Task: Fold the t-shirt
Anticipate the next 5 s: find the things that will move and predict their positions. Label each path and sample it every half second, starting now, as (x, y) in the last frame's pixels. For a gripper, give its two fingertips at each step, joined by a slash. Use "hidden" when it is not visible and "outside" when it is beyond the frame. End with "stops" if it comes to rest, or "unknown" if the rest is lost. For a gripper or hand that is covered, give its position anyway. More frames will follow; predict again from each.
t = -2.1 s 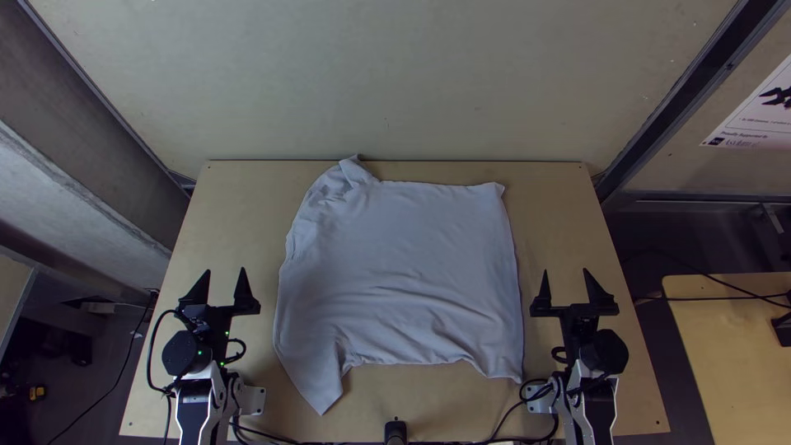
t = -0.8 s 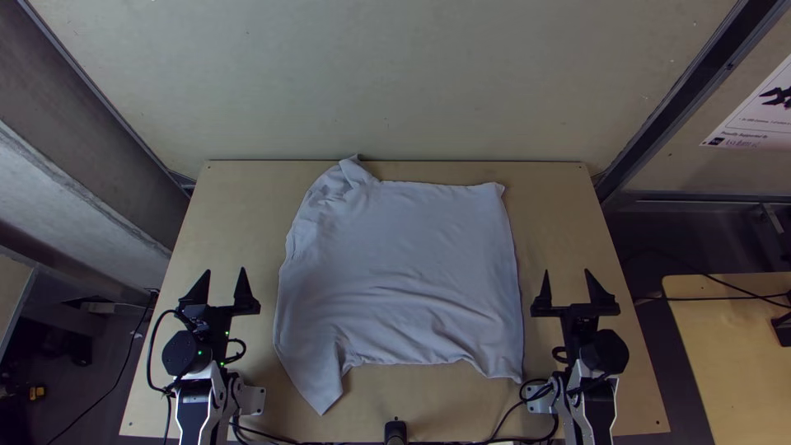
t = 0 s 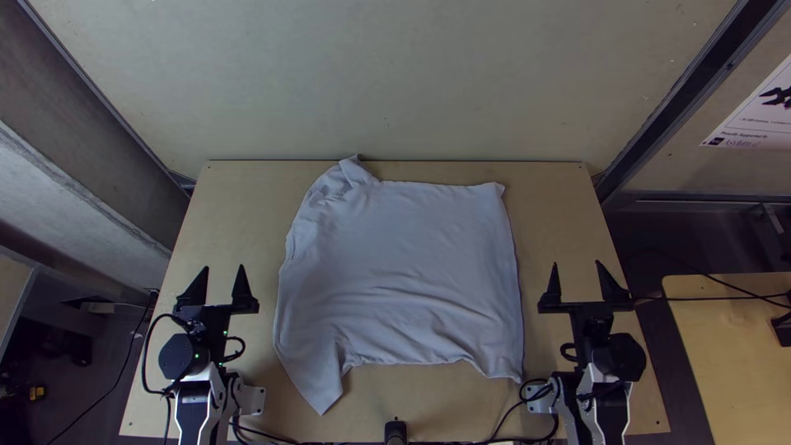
robot's left gripper: (208, 266)/(247, 264) (185, 218)/(229, 217) (183, 146)/(227, 145) (244, 127)/(280, 127) (286, 144)/(317, 144) (300, 167)/(328, 167) (311, 174)/(338, 176) (310, 177)/(337, 179) (307, 170)/(335, 172) (304, 171)/(331, 173) (297, 167)/(325, 167)
robot's right gripper: (552, 261)/(597, 258) (578, 210)/(630, 208) (583, 146)/(632, 149) (550, 127)/(588, 135) (521, 151)/(554, 161) (512, 167)/(542, 179) (512, 170)/(542, 182) (504, 172)/(532, 182) (489, 180)/(516, 191) (483, 184)/(509, 193) (484, 173)/(511, 182)

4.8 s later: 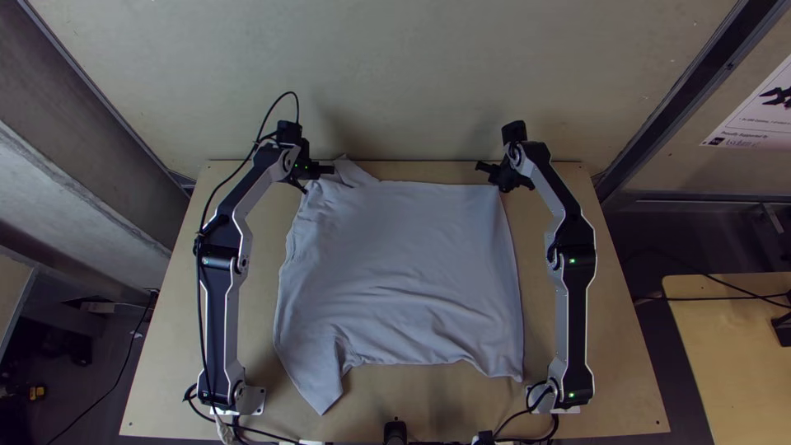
robot's left gripper: (300, 171)/(328, 172) (290, 156)/(318, 156) (300, 148)/(305, 148) (297, 165)/(297, 165) (294, 192)/(294, 192) (289, 215)/(289, 215) (274, 241)/(304, 240) (261, 240)/(293, 238) (258, 274)/(293, 276) (268, 344)/(302, 353) (273, 353)/(307, 362)
robot's right gripper: (483, 178)/(510, 188) (487, 166)/(514, 175) (492, 153)/(520, 162) (494, 170)/(523, 178) (498, 187)/(528, 194) (492, 209)/(523, 215) (489, 233)/(520, 236) (512, 210)/(547, 218) (534, 225)/(573, 235) (538, 247)/(574, 265) (530, 263)/(567, 279)

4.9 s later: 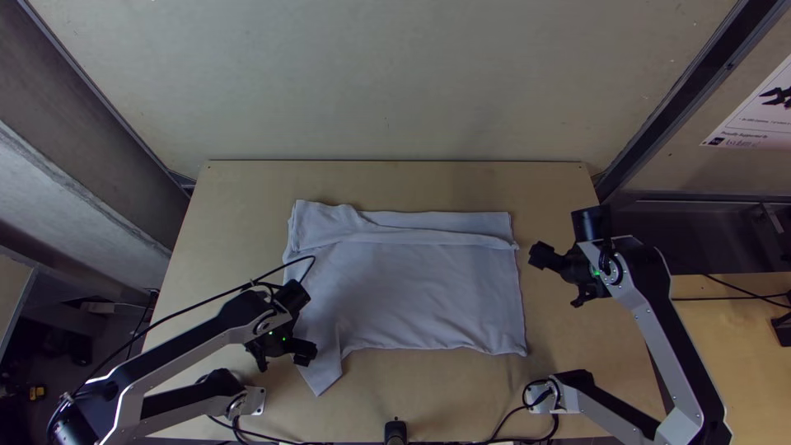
light grey t-shirt: (394, 283) (394, 283) (396, 281) (397, 281) (396, 275) (395, 264) (395, 253) (394, 243) stops
robot's left gripper: (271, 353)/(305, 362) (278, 350)/(311, 361) (271, 321)/(304, 325) (267, 314)/(301, 317) (263, 307)/(297, 309) (270, 280)/(270, 280) (279, 247)/(279, 247) (288, 227)/(288, 227) (294, 207)/(294, 207) (287, 224)/(315, 228) (271, 221)/(299, 219)
robot's right gripper: (534, 259)/(570, 276) (513, 303)/(548, 312) (510, 346)/(546, 348) (503, 351)/(538, 351) (500, 344)/(534, 342) (502, 300)/(537, 300) (497, 262)/(531, 262) (491, 230)/(524, 232) (491, 223)/(523, 224) (500, 228)/(532, 227) (521, 212)/(555, 214)

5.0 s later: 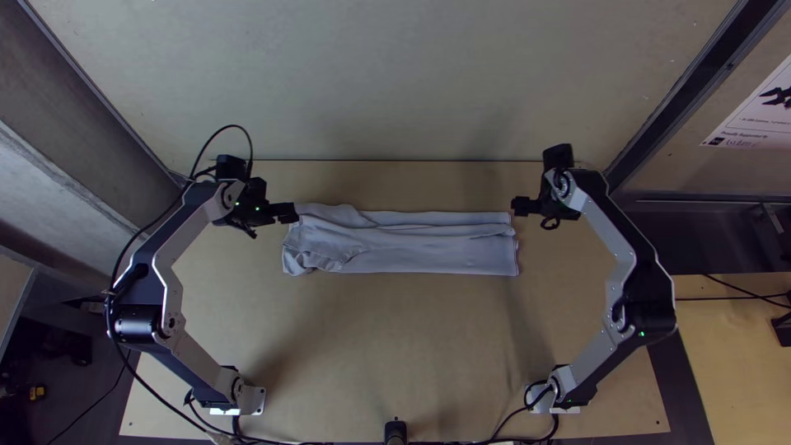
light grey t-shirt: (397, 240) (397, 240) (398, 240) (395, 240) (361, 240) (326, 240) (303, 240) (324, 242) (344, 243) (355, 242) (364, 247)
robot's left gripper: (271, 221)/(299, 219) (278, 240)/(297, 228) (290, 247)/(307, 234) (326, 248)/(346, 239) (296, 244)/(322, 237) (231, 239)/(261, 238) (210, 211)/(244, 227) (247, 192)/(277, 218) (295, 203)/(320, 230) (333, 219)/(354, 245) (411, 243)/(439, 259)
robot's right gripper: (521, 212)/(555, 214) (531, 207)/(568, 211) (535, 216)/(572, 219) (536, 221)/(573, 224) (534, 222)/(571, 226) (547, 213)/(583, 222) (554, 212)/(590, 223) (558, 211)/(595, 223) (563, 217)/(599, 230) (564, 218)/(600, 231) (548, 241)/(584, 252)

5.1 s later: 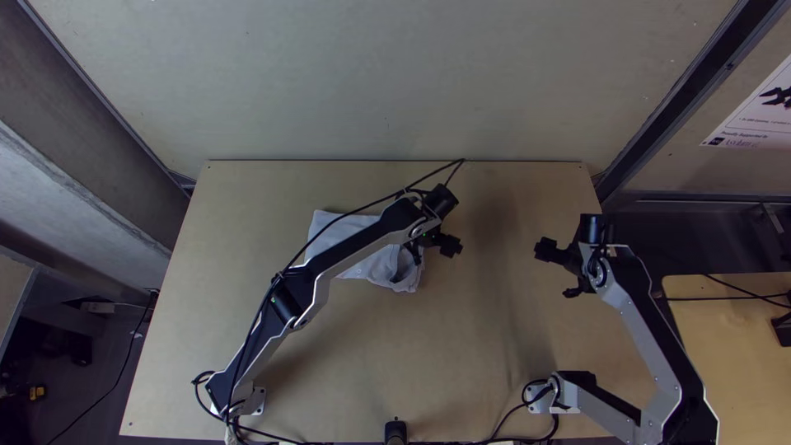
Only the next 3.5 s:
robot's left gripper: (420, 236)/(449, 249) (405, 207)/(437, 217) (337, 168)/(373, 178) (232, 163)/(277, 171) (162, 237)/(213, 236) (162, 268)/(209, 257) (200, 277)/(240, 271) (200, 278)/(240, 271)
robot's right gripper: (544, 246)/(580, 257) (552, 224)/(589, 235) (572, 162)/(617, 167) (610, 159)/(669, 160) (606, 240)/(669, 237) (560, 259)/(607, 256) (536, 270)/(576, 268) (537, 270)/(576, 268)

